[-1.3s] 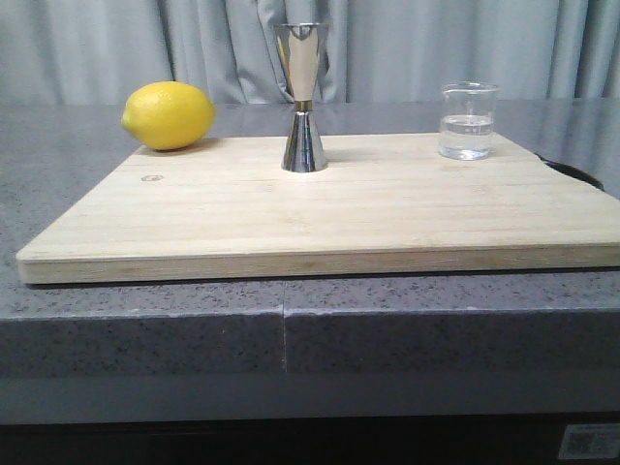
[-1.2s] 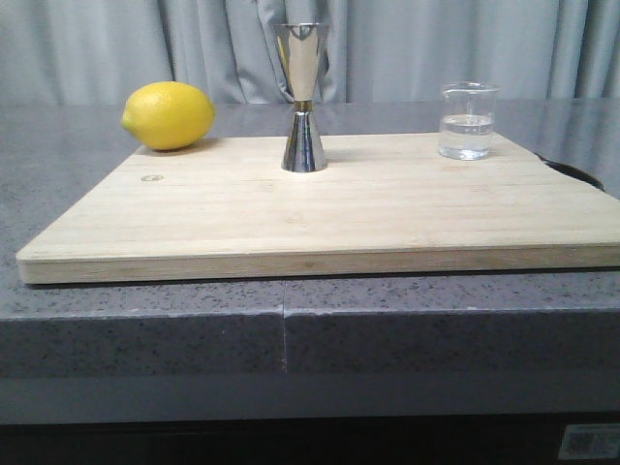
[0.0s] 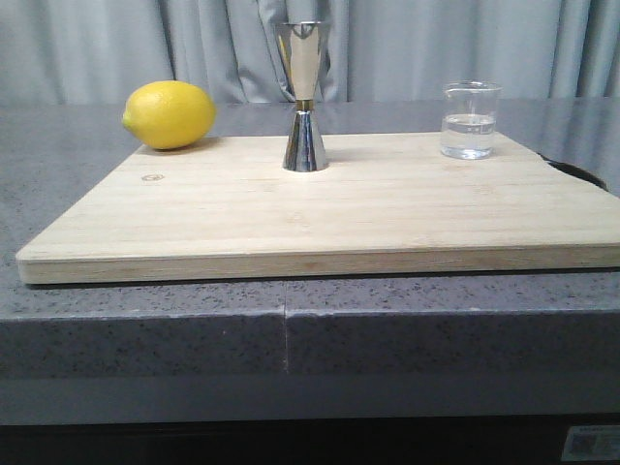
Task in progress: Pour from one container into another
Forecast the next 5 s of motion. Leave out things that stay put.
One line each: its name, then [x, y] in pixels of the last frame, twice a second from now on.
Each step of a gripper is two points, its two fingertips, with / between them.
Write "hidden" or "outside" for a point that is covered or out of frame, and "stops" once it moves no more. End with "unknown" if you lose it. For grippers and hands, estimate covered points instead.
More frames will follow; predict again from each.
robot's left gripper: outside outside outside outside outside outside outside outside [156, 65]/[177, 59] [257, 92]/[280, 89] [301, 98]/[325, 97]

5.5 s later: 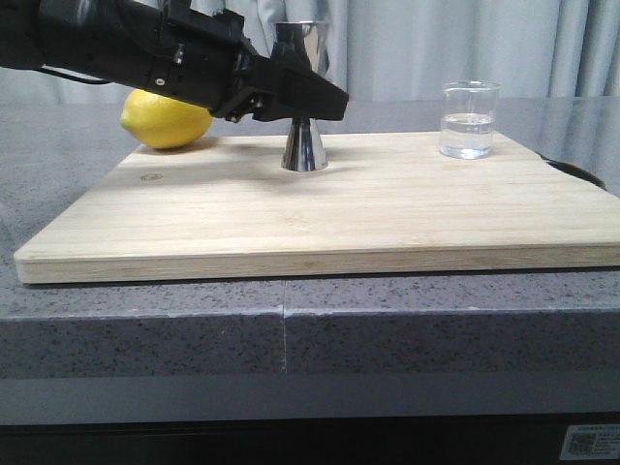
small clear glass beaker: [469, 120] [469, 120] [469, 120] [469, 120] [469, 120] [469, 120] [469, 120] [468, 119] [464, 115] [461, 110] [453, 58]
robot's left gripper: [318, 108]/[345, 108] [325, 108]/[337, 108] [327, 107]/[335, 107] [334, 103]/[341, 104] stops
robot's right gripper: outside outside outside outside [482, 37]/[557, 38] [470, 96]/[543, 96] [436, 117]/[504, 118] [412, 120]/[475, 120] [418, 122]/[461, 123] [418, 123]/[455, 121] [414, 63]/[452, 58]

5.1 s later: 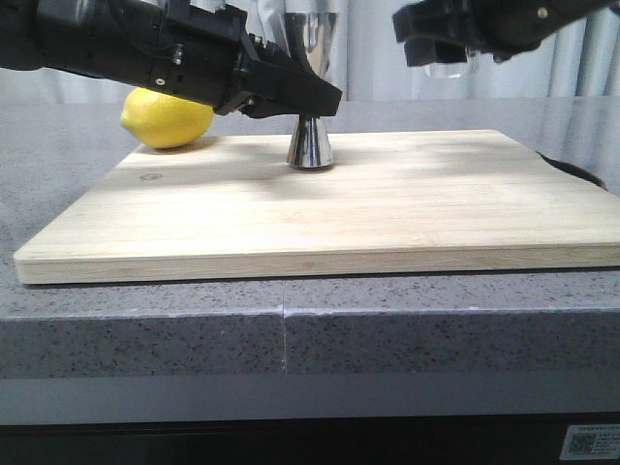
small clear glass beaker: [451, 42] [418, 0] [376, 0] [384, 0] [377, 1] [366, 1] [355, 2] [349, 1] [347, 0] [345, 0] [340, 2]
robot's right gripper: [413, 49]/[451, 43] outside outside outside outside outside [335, 3]/outside outside outside outside outside

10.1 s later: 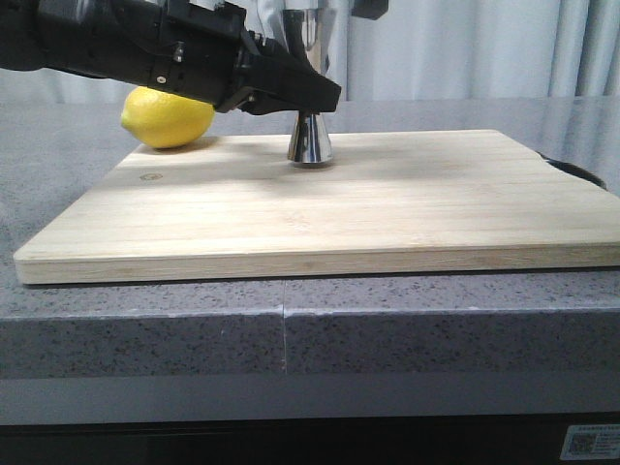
small clear glass beaker: [335, 0] [335, 0] [335, 0] [335, 0] hidden hidden hidden [486, 73] [470, 111] [465, 122] [463, 122]
robot's right gripper: outside outside outside outside outside outside outside [421, 99]/[455, 93] [435, 118]/[468, 113] [422, 129]/[454, 126] [415, 133]/[463, 128]

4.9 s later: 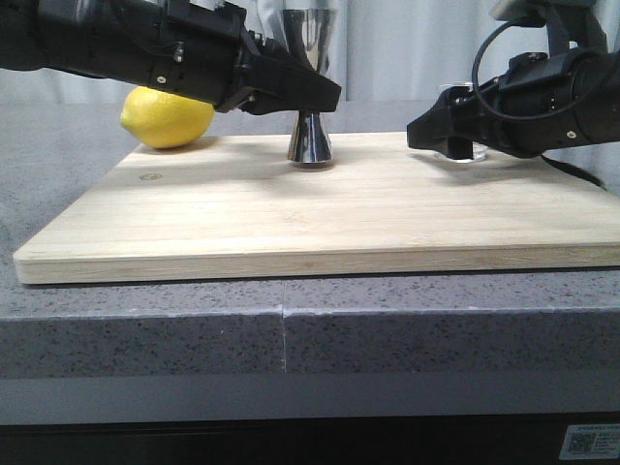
robot's left gripper: [333, 98]/[340, 99] [333, 98]/[340, 99] [333, 98]/[340, 99] [333, 98]/[340, 99] [333, 98]/[340, 99] [333, 98]/[340, 99] [333, 97]/[340, 99] [332, 98]/[339, 100] [331, 99]/[338, 101] [338, 109]/[345, 111] [341, 109]/[348, 110]
robot's right gripper: [414, 132]/[459, 127] [422, 85]/[473, 82] outside outside outside outside stops

